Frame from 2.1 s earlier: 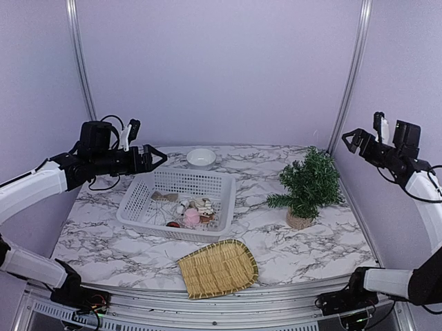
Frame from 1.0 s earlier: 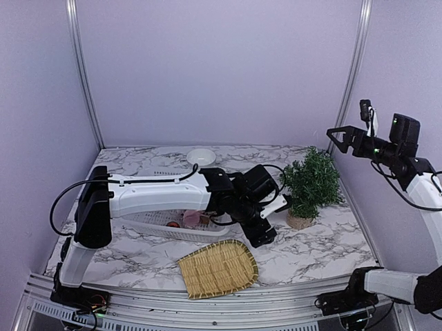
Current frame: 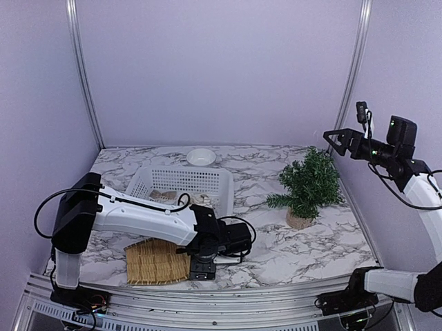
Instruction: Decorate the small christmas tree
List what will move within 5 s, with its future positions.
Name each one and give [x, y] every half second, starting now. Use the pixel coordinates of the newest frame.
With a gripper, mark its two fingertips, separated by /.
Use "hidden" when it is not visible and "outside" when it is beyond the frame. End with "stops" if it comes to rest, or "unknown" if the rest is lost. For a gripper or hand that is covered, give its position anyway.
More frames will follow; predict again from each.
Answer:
woven bamboo tray: [161, 261] [112, 246] [109, 245] [106, 244] stops
white plastic basket: [178, 201] [177, 193] [175, 192] [174, 192] [159, 187] [141, 181] [129, 181] [129, 181] [124, 181] [119, 181] [117, 181]
small potted christmas tree: [308, 188] [308, 188] [308, 188] [308, 188] [307, 188] [305, 187] [299, 186] [300, 187] [299, 186] [299, 186] [290, 187]
clear string of fairy lights: hidden [167, 201] [166, 201] [164, 201] [149, 195] [132, 189] [120, 188] [120, 188] [116, 188] [112, 188] [110, 188]
robot's left gripper: [203, 243]/[201, 272] [144, 230]/[145, 257] [191, 206]/[195, 235] [238, 198]/[244, 221] [224, 184]/[231, 203] [192, 176]/[202, 191] [181, 178]/[192, 191] [181, 178]/[192, 191] [176, 180]/[187, 193] [169, 180]/[181, 193] [164, 177]/[178, 188]
robot's right gripper: [323, 135]/[337, 137] [323, 134]/[336, 136] [322, 139]/[335, 142] [342, 157]/[357, 169] [344, 194]/[351, 209] [332, 203]/[336, 213] [334, 196]/[339, 206] [334, 212]/[337, 222] [316, 210]/[319, 219] [309, 203]/[312, 210] [291, 204]/[295, 210]

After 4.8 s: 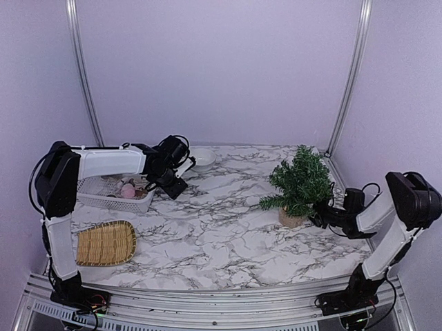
small potted christmas tree: [299, 186] [272, 189] [244, 186] [226, 186] [223, 187] [221, 188] [215, 198] [213, 246] [213, 261] [214, 263] [218, 255]
robot's left gripper: [167, 180]/[180, 192] [150, 167]/[166, 174] [117, 165]/[136, 163] [102, 168]/[116, 164] [109, 188]/[120, 185] [109, 191]/[119, 190] [117, 190]/[120, 189] [123, 184]/[128, 184] [173, 188]/[184, 199] [205, 213]/[209, 229] [215, 218]/[217, 231]
robot's right gripper: [299, 204]/[303, 210] [273, 203]/[276, 208] [243, 199]/[247, 204] [225, 197]/[229, 202] [226, 196]/[231, 203] [228, 187]/[235, 195] [232, 181]/[238, 189] [230, 196]/[235, 201] [232, 185]/[238, 189] [236, 196]/[241, 196] [233, 203]/[237, 203]

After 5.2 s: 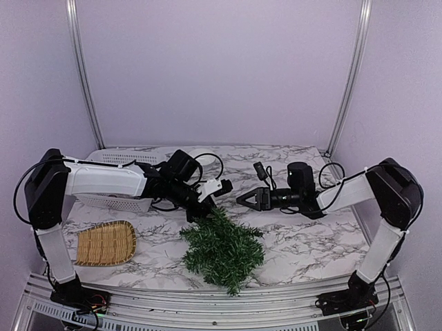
small potted christmas tree: [222, 247] [218, 204] [219, 189] [228, 174] stops
robot's left gripper: [217, 213]/[219, 220] [214, 202]/[215, 204] [217, 197]/[218, 198] [220, 185]/[221, 185] [215, 183]/[221, 183] [209, 182]/[216, 181] [193, 179]/[201, 178] [137, 156]/[149, 153] [116, 178]/[128, 176] [123, 175]/[131, 175] [127, 181]/[132, 181]
robot's right gripper: [238, 200]/[242, 200] [244, 194]/[249, 194] [250, 197]/[256, 197] [257, 196]/[265, 197] [255, 198]/[264, 201] [255, 196]/[263, 199] [255, 196]/[263, 199] [256, 190]/[264, 192] [256, 185]/[264, 186] [254, 182]/[262, 184] [252, 183]/[260, 185]

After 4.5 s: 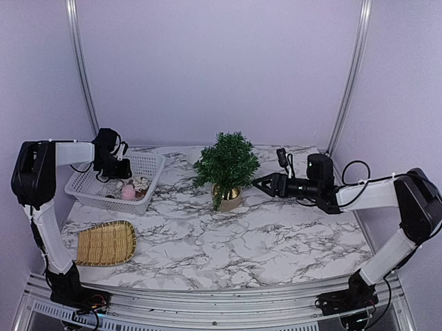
white plastic basket: [116, 181] [119, 180] [122, 178] [122, 178] [122, 178] [122, 178] [122, 178] [122, 178] [122, 178] [125, 178] [132, 180]
clear string of fairy lights: [113, 188] [115, 184] [117, 179] [117, 169] [116, 152] [122, 143] [130, 138] [141, 142] [149, 138] [159, 127] [161, 119]
robot's left gripper: [123, 175]/[131, 175] [128, 181]/[132, 181] [123, 164]/[123, 164] [117, 133]/[117, 133] [105, 85]/[106, 85] [111, 54]/[112, 54] [138, 54]/[138, 54] [159, 68]/[159, 68] [122, 95]/[136, 89] [109, 167]/[126, 166] [130, 172]/[142, 175]
robot's right gripper: [254, 183]/[262, 184] [252, 183]/[260, 185] [253, 181]/[260, 183] [248, 176]/[255, 176] [245, 146]/[253, 142] [195, 127]/[205, 119] [148, 127]/[160, 116] [138, 122]/[147, 115] [149, 115]/[149, 115] [172, 83]/[172, 83] [168, 71]/[168, 71]

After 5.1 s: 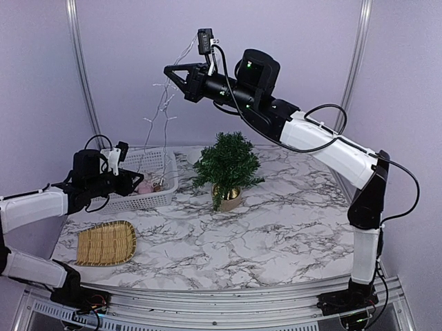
clear string of fairy lights: [162, 118] [160, 125] [155, 123] [156, 126] [153, 111] [149, 91] [151, 73] [174, 91] [172, 152] [164, 185] [148, 198]
robot's left gripper: [136, 175]/[142, 176] [135, 170]/[136, 170] [129, 166]/[129, 166] [129, 161]/[129, 161] [117, 112]/[117, 112] [90, 62]/[90, 62] [89, 60]/[90, 60] [88, 53]/[88, 53] [104, 91]/[104, 91] [119, 139]/[119, 139] [117, 152]/[117, 152]
robot's right gripper: [167, 70]/[167, 70] [160, 83]/[160, 83] [158, 96]/[158, 96] [158, 95]/[158, 95] [159, 90]/[159, 90] [171, 45]/[171, 45] outside [250, 9]/[250, 9] [207, 174]/[207, 174] [193, 198]/[196, 195] [185, 214]/[199, 202]

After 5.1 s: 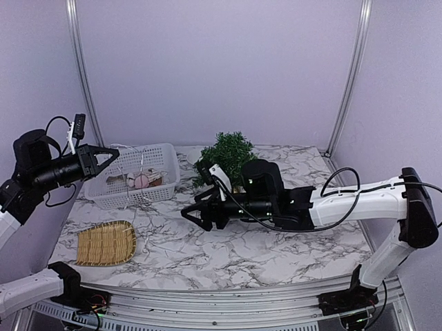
clear string of fairy lights: [146, 200] [146, 199] [147, 198] [162, 193] [181, 188] [190, 180] [193, 167] [195, 170] [198, 163] [203, 136] [208, 152]
robot's left gripper: [118, 153]/[118, 153] [114, 148]/[114, 148] [118, 147]/[118, 147] [122, 149]/[123, 145] [128, 169]/[135, 165] [153, 194]/[158, 201] [178, 218]/[185, 231] [185, 224]/[187, 227] [176, 176]/[176, 176] [177, 137]/[177, 137] [183, 151]/[183, 151]
robot's right gripper: [182, 214]/[195, 201] [149, 209]/[158, 196] [137, 205]/[143, 193] [140, 200]/[140, 200] [162, 147]/[162, 147] [173, 126]/[173, 126] [182, 103]/[182, 103] [191, 88]/[191, 88] [233, 81]/[233, 81] [265, 77]/[265, 77] [257, 112]/[257, 112]

